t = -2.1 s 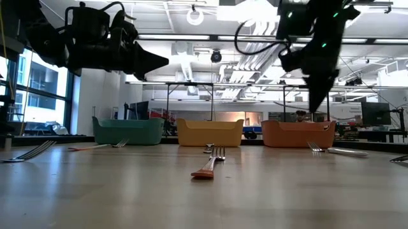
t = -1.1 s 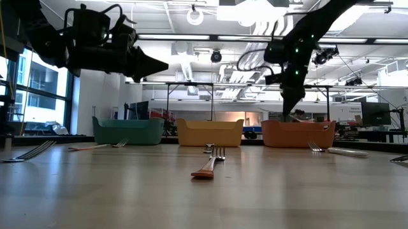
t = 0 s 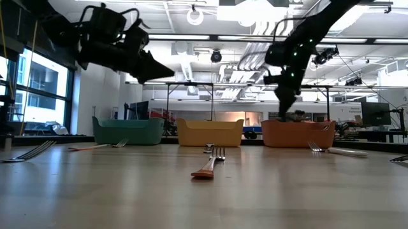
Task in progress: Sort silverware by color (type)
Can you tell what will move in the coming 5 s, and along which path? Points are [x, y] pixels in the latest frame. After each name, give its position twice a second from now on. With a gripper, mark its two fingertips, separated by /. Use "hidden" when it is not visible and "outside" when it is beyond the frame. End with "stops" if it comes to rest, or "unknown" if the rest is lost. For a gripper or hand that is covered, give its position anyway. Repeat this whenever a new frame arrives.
orange-handled fork: [98, 146] [98, 146] [98, 146] [98, 146] [98, 146] [156, 103] [185, 68] [193, 58] [202, 65] [265, 95] [297, 122]
robot's left gripper: [173, 74]/[173, 74] [167, 94]/[167, 94] [144, 116]/[144, 116] [109, 131]/[112, 131] [106, 147]/[110, 147] [164, 104]/[164, 104] [193, 53]/[193, 53] [196, 48]/[196, 48] [195, 54]/[194, 50] [176, 83]/[176, 81] [174, 85]/[174, 84]
robot's right gripper: [280, 117]/[281, 116] [249, 92]/[249, 92] [239, 74]/[239, 74] [237, 71]/[237, 71] [237, 70]/[237, 70] [238, 77]/[238, 77] [208, 68]/[210, 74] [182, 61]/[183, 64] [190, 70]/[190, 70] [255, 99]/[255, 99] [299, 125]/[299, 125]

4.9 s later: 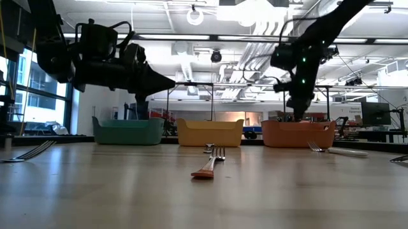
orange-handled fork: [296, 120] [300, 129] hidden hidden hidden hidden hidden hidden hidden hidden hidden
white-handled fork: [337, 151] [337, 151] [337, 151] [337, 151] [339, 151] [320, 137] [267, 108] [223, 112] [207, 126] hidden hidden
robot's left gripper: [174, 85]/[174, 84] [174, 85]/[174, 84] [174, 86]/[174, 85] [174, 86]/[174, 85] [174, 87]/[174, 86] [173, 90]/[173, 90] [173, 91]/[173, 91] [173, 91]/[173, 91] [172, 91]/[172, 91] [171, 97]/[171, 97] [179, 110]/[179, 110]
robot's right gripper: [297, 120]/[297, 120] [301, 135]/[301, 135] [292, 115]/[296, 114] [319, 138]/[328, 139] [325, 153]/[330, 154] [320, 148]/[320, 149] [252, 90]/[252, 90] [206, 107]/[206, 107] [205, 131]/[205, 131] [206, 104]/[207, 104] [220, 93]/[220, 93]

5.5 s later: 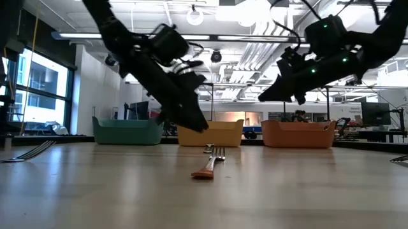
plain silver fork: [209, 149] [197, 148] [186, 148] [163, 138] [138, 97] [133, 111] [128, 122] hidden hidden hidden hidden
robot's left gripper: [200, 131]/[204, 128] [204, 146]/[214, 145] [195, 152]/[198, 152] [177, 138]/[177, 138] [151, 96]/[151, 96] [146, 110]/[146, 110] [138, 123]/[138, 123] [134, 126]/[135, 127] [141, 103]/[141, 103] [111, 105]/[112, 105] outside/[1, 117]
robot's right gripper: [258, 99]/[258, 99] [264, 89]/[264, 89] [264, 90]/[264, 90] [265, 92]/[265, 92] stops

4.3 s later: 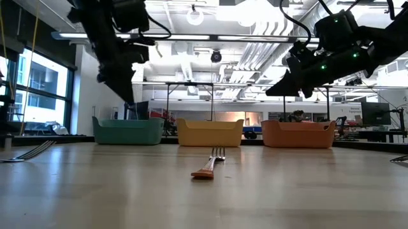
white-handled fork: [19, 156] [19, 156] [19, 156] [32, 153] [88, 135] [163, 108] [203, 104] hidden hidden hidden hidden
robot's left gripper: [131, 104]/[131, 104] [51, 102]/[56, 98] outside outside [104, 131]/[104, 131] [175, 100]/[175, 100] [215, 91]/[215, 91] [219, 112]/[219, 112] [214, 111]/[214, 111] [217, 100]/[217, 100] [191, 90]/[191, 90]
robot's right gripper: [266, 94]/[266, 94] [266, 94]/[266, 94] [266, 94]/[266, 94] [266, 94]/[266, 94] [266, 94]/[266, 94] [266, 94]/[266, 94] [266, 94]/[266, 94] [266, 94]/[266, 94] [266, 94]/[266, 94] [265, 94]/[265, 94] [257, 91]/[257, 91]

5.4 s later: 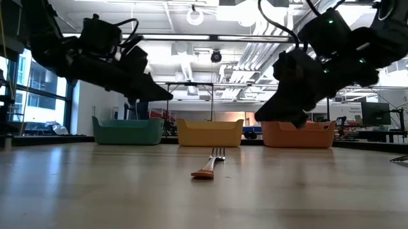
orange-handled fork: [210, 164] [210, 164] [209, 165] [207, 167] [206, 167] [205, 168] [215, 150] [246, 126] [286, 134] [316, 157] [318, 158]
robot's right gripper: [254, 117]/[255, 118] [221, 143]/[227, 154] [211, 144]/[214, 153] [219, 157]/[221, 162] [223, 160]/[227, 168] [225, 171]/[225, 173] [215, 133]/[215, 133] [265, 78]/[266, 78] [296, 93]/[296, 93] [286, 97]/[286, 97] [311, 115]/[307, 117]

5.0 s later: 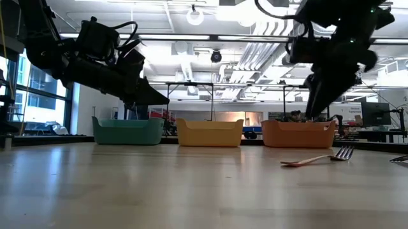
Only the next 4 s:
orange-handled fork: [318, 158] [318, 158] [316, 154] [308, 133] [299, 117] [297, 128] hidden hidden hidden
robot's right gripper: [311, 115]/[307, 117] [323, 141]/[313, 140] [335, 170]/[332, 169] [315, 129]/[315, 129] [299, 113]/[299, 113] [298, 139]/[298, 139] [294, 122]/[298, 121] [350, 121]/[351, 122] outside

